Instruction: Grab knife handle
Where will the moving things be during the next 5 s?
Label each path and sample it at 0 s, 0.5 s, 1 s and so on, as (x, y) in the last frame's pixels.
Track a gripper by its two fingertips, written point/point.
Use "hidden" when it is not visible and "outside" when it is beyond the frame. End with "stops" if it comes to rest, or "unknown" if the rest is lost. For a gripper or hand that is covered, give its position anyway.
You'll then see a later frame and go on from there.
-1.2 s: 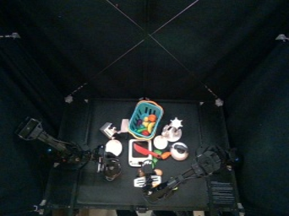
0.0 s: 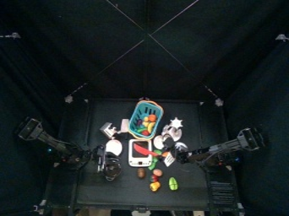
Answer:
robot's left gripper: (119, 155)/(118, 163) (120, 145)/(120, 154) (119, 142)/(119, 150) (117, 141)/(117, 150) (116, 141)/(117, 150) (116, 141)/(117, 150) (116, 141)/(117, 150) (116, 141)/(117, 150) (116, 141)/(117, 150) (116, 142)/(117, 151) (117, 144)/(117, 153)
robot's right gripper: (156, 156)/(162, 149) (158, 149)/(162, 143) (155, 154)/(158, 147) (153, 157)/(156, 150) (153, 159)/(156, 152) (152, 160)/(155, 153) (152, 159)/(155, 153) (154, 157)/(155, 154) (151, 156)/(151, 156) (152, 161)/(153, 161) (153, 158)/(153, 158)

